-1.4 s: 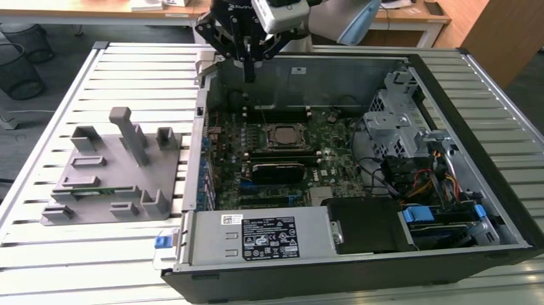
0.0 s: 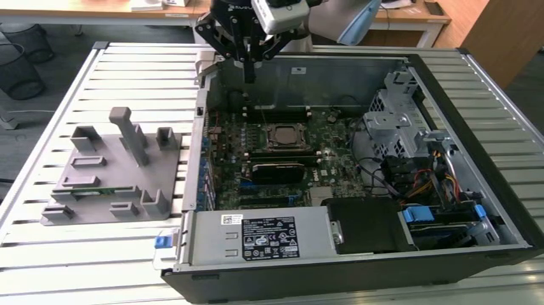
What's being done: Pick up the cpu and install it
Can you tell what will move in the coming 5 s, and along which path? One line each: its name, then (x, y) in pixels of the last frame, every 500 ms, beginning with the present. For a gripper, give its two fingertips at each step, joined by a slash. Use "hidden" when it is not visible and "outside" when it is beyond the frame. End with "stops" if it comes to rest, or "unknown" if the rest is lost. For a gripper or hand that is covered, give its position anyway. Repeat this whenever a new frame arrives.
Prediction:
gripper: (251, 84)/(251, 84) (251, 87)/(250, 87) (251, 87)/(250, 87) (250, 86)/(250, 86) (250, 88)/(250, 88) (250, 92)/(250, 92) (250, 93)/(250, 93) (250, 95)/(250, 95) stops

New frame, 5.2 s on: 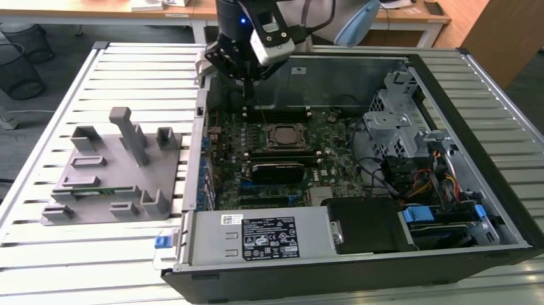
gripper: (250, 99)/(250, 99) (250, 102)/(250, 102) (250, 105)/(250, 105) (250, 106)/(250, 106) (250, 108)/(250, 107) (250, 111)/(250, 111) (250, 112)/(250, 112) (250, 111)/(249, 111) (250, 111)/(250, 111) (252, 111)/(252, 111) (255, 110)/(255, 110)

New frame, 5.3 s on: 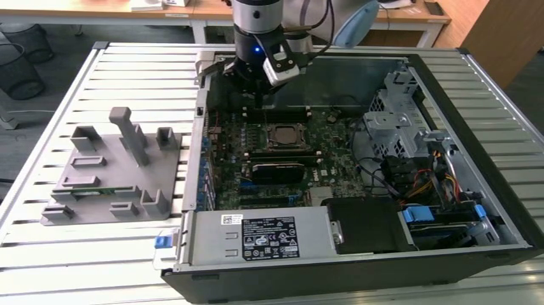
thin metal CPU socket lever: (265, 114) (273, 116) (280, 118) stops
gripper: (259, 110)/(258, 110) (267, 110)/(266, 110) (272, 109)/(272, 109) (273, 110)/(272, 110) (275, 111)/(275, 111) (277, 112)/(276, 112) (279, 113)/(279, 113) (281, 114)/(281, 114) (281, 116)/(281, 116) stops

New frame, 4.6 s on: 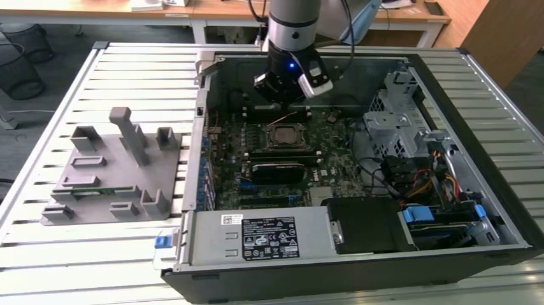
gripper: (283, 117)/(283, 117) (284, 117)/(284, 117) (285, 118)/(284, 118) (286, 118)/(286, 118) (289, 118)/(288, 118) (290, 119)/(289, 119) (290, 121)/(290, 121) (291, 123)/(291, 123) stops

